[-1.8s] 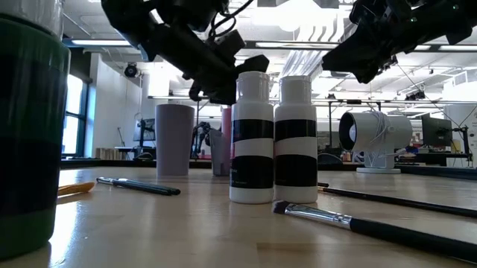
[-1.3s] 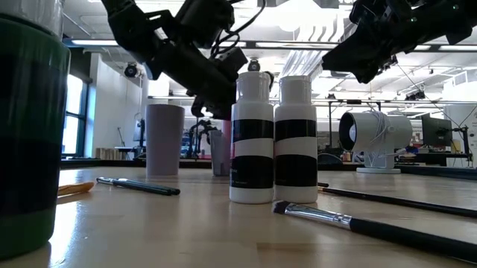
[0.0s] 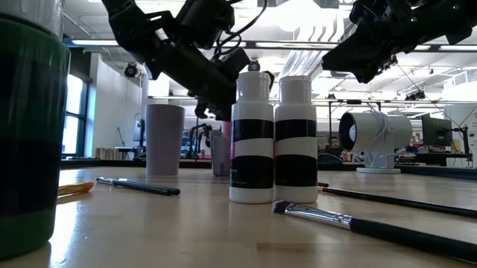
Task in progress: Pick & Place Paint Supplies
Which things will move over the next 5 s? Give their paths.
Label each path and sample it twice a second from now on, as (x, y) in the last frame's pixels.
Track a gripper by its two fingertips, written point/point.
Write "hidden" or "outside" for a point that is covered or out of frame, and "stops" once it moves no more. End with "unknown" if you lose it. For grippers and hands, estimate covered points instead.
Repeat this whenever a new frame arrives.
robot's left gripper: (257, 122)/(267, 121) (252, 118)/(269, 116) (261, 90)/(276, 85) (191, 62)/(200, 63) (128, 69)/(139, 74) (134, 76)/(140, 79) (143, 102)/(143, 102) (148, 114)/(149, 115) (173, 105)/(173, 105) (160, 101)/(160, 101) (140, 86)/(140, 86)
robot's right gripper: (323, 61)/(321, 67) (323, 61)/(321, 67) (324, 60)/(322, 66) (325, 60)/(323, 66) (318, 64)/(316, 70) (308, 69)/(307, 75) (307, 70)/(307, 75) (307, 70)/(307, 76) (307, 71)/(307, 76) (306, 74)/(307, 79) (306, 74)/(307, 79)

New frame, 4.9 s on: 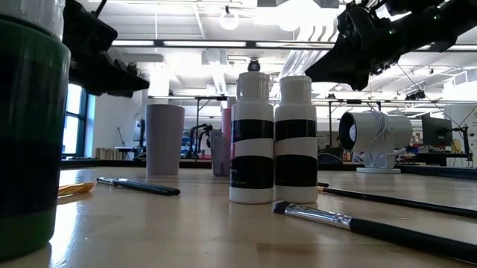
robot's left gripper: (147, 84)/(147, 84) (116, 77)/(116, 77) (114, 76)/(114, 76) (120, 71)/(120, 71) (132, 77)/(132, 77) (148, 86)/(148, 86) (148, 86)/(148, 86) (150, 79)/(150, 79) (149, 81)/(149, 81) (143, 99)/(143, 99) (142, 88)/(142, 88)
robot's right gripper: (306, 74)/(307, 79) (306, 74)/(307, 78) (306, 74)/(307, 78) (308, 75)/(308, 80) (308, 69)/(307, 75) (308, 75)/(307, 81) (308, 75)/(307, 81) (302, 66)/(302, 71) stops

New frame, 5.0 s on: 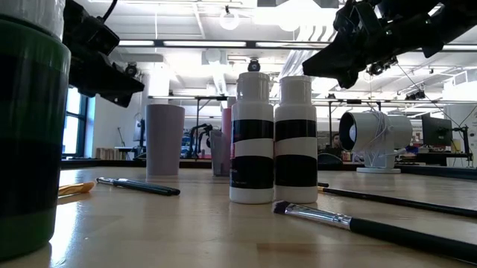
robot's left gripper: (142, 88)/(142, 88) (142, 90)/(142, 90) (138, 85)/(138, 85) (105, 53)/(105, 53) (72, 60)/(72, 60) (59, 48)/(45, 44) (58, 45)/outside (55, 51)/outside (77, 45)/outside (91, 64)/outside (55, 32)/outside
robot's right gripper: (303, 67)/(302, 72) (303, 67)/(302, 72) (306, 77)/(306, 83) (306, 76)/(306, 82) (306, 76)/(306, 82) (306, 76)/(306, 82) (306, 76)/(306, 82) (306, 76)/(306, 82) (309, 74)/(308, 80) (311, 77)/(310, 84) (312, 79)/(311, 85)

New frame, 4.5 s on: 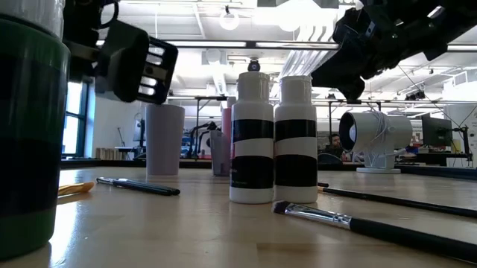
green paint bottle: (27, 124) (27, 124) (27, 124) (27, 124) (26, 124) (15, 103) (8, 85) (4, 70) (19, 78) (96, 63) (187, 41)
robot's left gripper: (91, 64)/outside (55, 32)/outside (88, 50)/outside (82, 32)/outside (50, 21)/outside outside outside outside outside (174, 1)/outside outside

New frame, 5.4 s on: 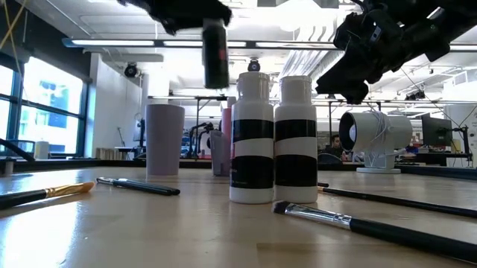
green paint bottle: (215, 52) (227, 80) (228, 110) (228, 124) (230, 130) (232, 131) (233, 131) (230, 128) (226, 125) (236, 132) (238, 141)
robot's left gripper: (230, 23)/(231, 17) (235, 59)/(239, 55) (234, 87)/(240, 85) (233, 103)/(241, 102) (235, 114)/(243, 114) (236, 115)/(243, 115) (235, 109)/(243, 109) (234, 96)/(242, 95) (229, 97)/(238, 97) (236, 106)/(245, 108) (239, 117)/(249, 118)

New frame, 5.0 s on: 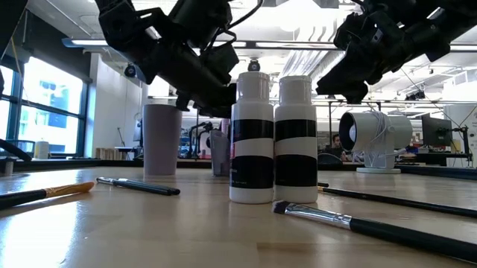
robot's left gripper: (239, 117)/(249, 118) (241, 117)/(253, 119) (239, 82)/(255, 84) (213, 47)/(228, 52) (195, 33)/(206, 40) (149, 46)/(156, 45) (150, 43)/(151, 38) stops

